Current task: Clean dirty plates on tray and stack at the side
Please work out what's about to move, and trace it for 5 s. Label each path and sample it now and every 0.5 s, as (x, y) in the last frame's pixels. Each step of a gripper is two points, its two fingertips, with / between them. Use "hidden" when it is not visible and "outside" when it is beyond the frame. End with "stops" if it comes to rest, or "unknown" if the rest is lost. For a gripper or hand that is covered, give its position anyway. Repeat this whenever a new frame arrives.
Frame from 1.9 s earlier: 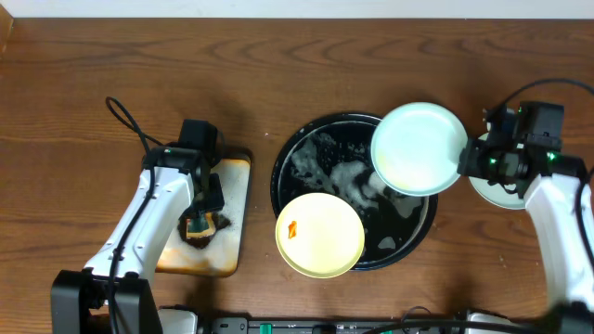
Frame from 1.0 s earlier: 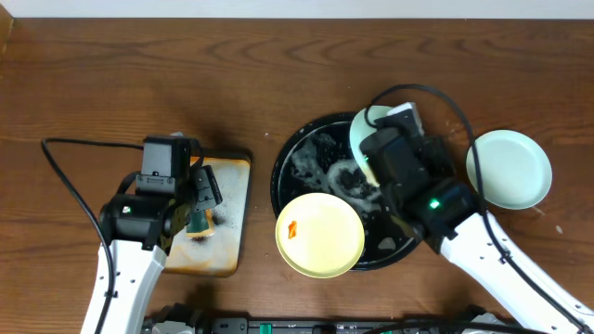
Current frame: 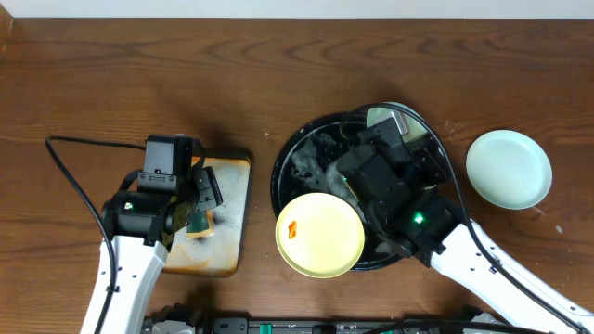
pale green plate: (403, 147) (403, 146) (403, 145) (403, 144) (403, 144) (403, 144) (404, 142) (416, 136) (483, 140) (520, 159) (510, 168)
robot's right gripper: (432, 134)/(432, 134) (432, 133)/(432, 133) (432, 133)/(432, 133) (432, 132)/(432, 132) (431, 132)/(431, 132) (432, 132)/(432, 132) (432, 132)/(432, 132) (454, 129)/(454, 129) (536, 153)/(536, 153) (554, 185)/(554, 185) (548, 154)/(561, 169)

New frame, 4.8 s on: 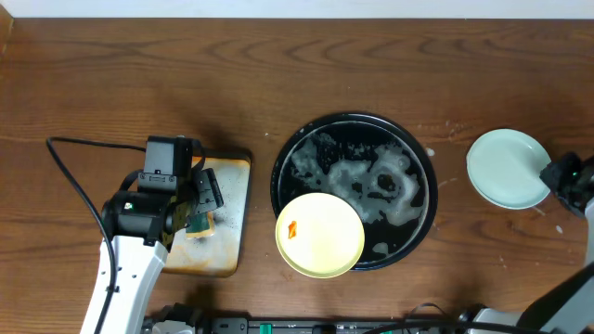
yellow plate: (320, 235) (320, 235) (320, 235) (330, 224) (345, 205) (361, 186) (368, 179) stops
green and yellow sponge: (200, 220) (200, 220) (200, 220) (200, 220) (200, 220) (200, 220) (201, 220) (204, 219) (221, 206) (228, 201) (229, 201)
robot's left gripper: (185, 191)/(215, 182) (185, 190)/(215, 182) (185, 190)/(215, 182) (185, 191)/(216, 183) (185, 191)/(216, 183) (185, 191)/(216, 183) (190, 198)/(220, 190) (204, 216)/(211, 214) (210, 207)/(218, 205) (205, 194)/(227, 189) (228, 199)/(235, 198)
robot's right gripper: (550, 170)/(562, 184) (458, 166)/(473, 174) (361, 226)/(377, 223) (353, 248)/(372, 246) (367, 232)/(367, 232) (402, 176)/(402, 176) (410, 173)/(410, 173) stops

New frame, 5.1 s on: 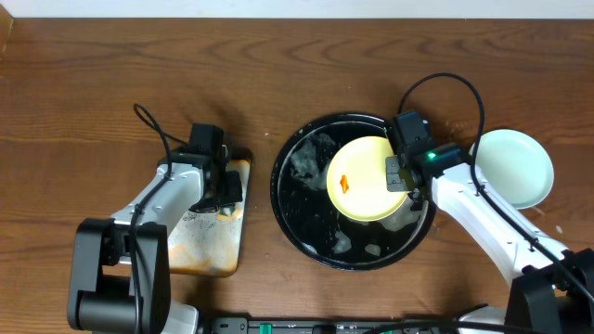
yellow plate: (368, 179) (368, 179) (368, 179) (368, 179) (368, 179) (368, 179) (368, 179) (367, 180) (360, 185) stops
green and yellow sponge: (229, 200) (224, 205) (219, 206) (218, 210) (218, 215) (217, 215) (219, 206) (255, 167) (300, 167) (336, 178) (347, 189)
robot's left gripper: (230, 199)/(233, 198) (226, 197)/(228, 196) (213, 199)/(223, 197) (205, 211)/(228, 207) (209, 206)/(226, 203) (217, 209)/(223, 207) (219, 210)/(221, 210) (255, 158)/(257, 158) (299, 159)/(301, 158) (343, 177)/(345, 177) (349, 189)/(351, 188)
robot's right gripper: (410, 173)/(410, 173) (410, 173)/(410, 173) (410, 173)/(410, 173) (410, 173)/(410, 173) (410, 172)/(410, 172) (409, 172)/(409, 172) (409, 172)/(409, 172) (407, 173)/(407, 173) (398, 184)/(398, 184) stops

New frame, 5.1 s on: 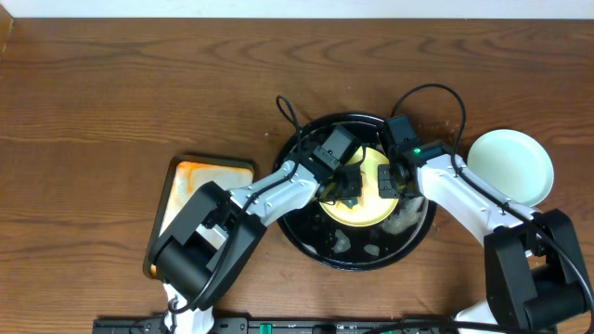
green and yellow sponge: (348, 190) (332, 189) (314, 183) (309, 169) (315, 154) (317, 162) (263, 161) (216, 195) (219, 216) (222, 220) (222, 220)
robot's left gripper: (349, 189)/(351, 189) (323, 188)/(325, 188) (311, 179)/(313, 179) (299, 172)/(301, 171) (315, 141)/(318, 142) (322, 153)/(325, 153) (259, 144)/(262, 144) (215, 187)/(217, 186) (206, 200)/(230, 195) (209, 196)/(241, 189) (189, 182)/(228, 176)
robot's right gripper: (398, 186)/(398, 186) (398, 186)/(398, 186) (394, 189)/(394, 189) (409, 179)/(409, 179) (415, 168)/(415, 168) (398, 194)/(410, 196) (391, 194)/(402, 196) (397, 189)/(397, 189) (421, 156)/(421, 156) (394, 184)/(409, 184) (397, 189)/(397, 189)

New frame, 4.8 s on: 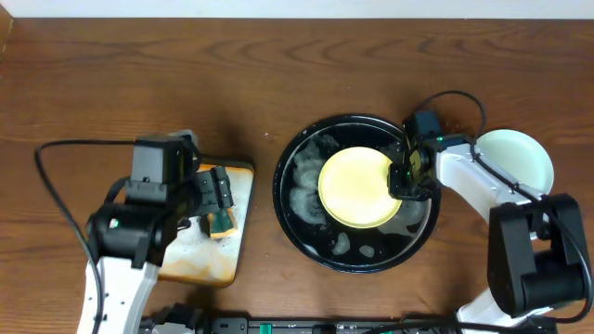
yellow plate: (360, 187) (378, 168) (386, 158) (388, 151) stops
robot's right gripper: (397, 193)/(400, 193) (413, 169)/(413, 169) (419, 145)/(419, 145) (406, 130)/(406, 130) stops

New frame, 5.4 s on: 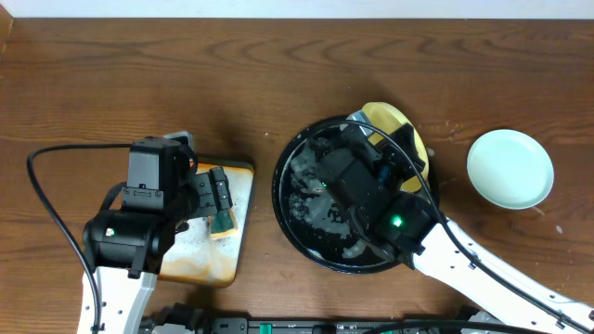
yellow plate: (392, 148) (392, 148) (418, 135) (470, 143) (495, 158) (510, 167) stops
robot's right gripper: (407, 128)/(407, 128) (407, 128)/(407, 128) (444, 123)/(444, 123) (520, 139)/(520, 139) (565, 174)/(565, 174) (558, 140)/(576, 156) (475, 162)/(516, 173) (450, 205)/(499, 210) (437, 228)/(497, 202) (423, 224)/(475, 201) (417, 207)/(467, 186)

